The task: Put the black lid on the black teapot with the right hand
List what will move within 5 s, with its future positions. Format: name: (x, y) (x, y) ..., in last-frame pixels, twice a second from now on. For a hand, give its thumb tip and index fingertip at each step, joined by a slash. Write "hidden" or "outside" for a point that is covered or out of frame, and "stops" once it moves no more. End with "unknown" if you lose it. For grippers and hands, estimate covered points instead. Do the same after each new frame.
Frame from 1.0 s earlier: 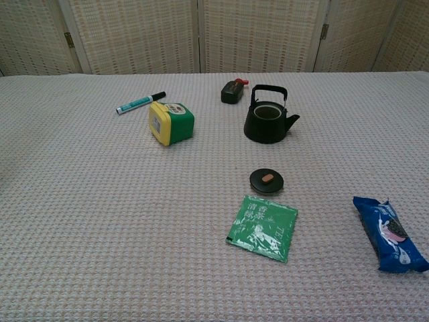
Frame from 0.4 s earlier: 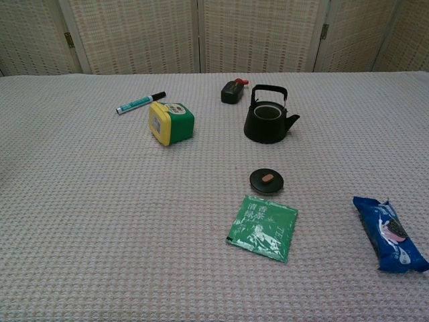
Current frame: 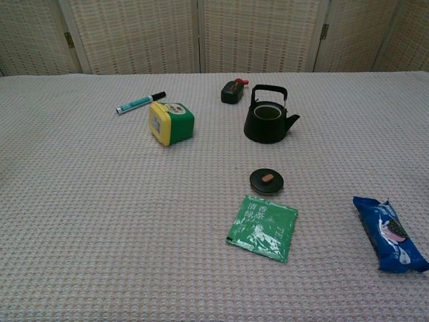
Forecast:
black teapot lid with brown knob: (267, 181) (267, 181) (267, 181) (267, 181) (267, 181) (267, 182) (273, 148) (281, 113) (278, 104) (271, 107) (268, 108)
right robot hand: outside (356, 170)/(320, 125) (294, 196)/(252, 152) (282, 199)/(244, 163) (278, 197)/(248, 169) (276, 196)/(250, 172) (281, 161)/(259, 141) (286, 125)/(269, 105) (282, 114)/(267, 95) (278, 114)/(262, 95) (277, 117)/(258, 98)

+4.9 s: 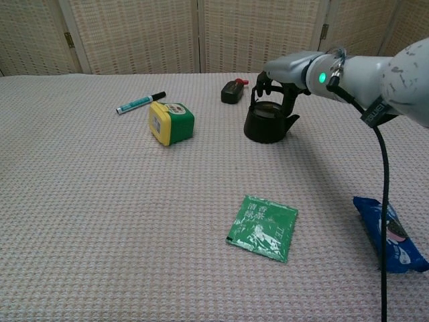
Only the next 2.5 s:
right robot hand: (277, 115)/(259, 95) (276, 126)/(255, 107) (283, 128)/(257, 107) outside outside outside

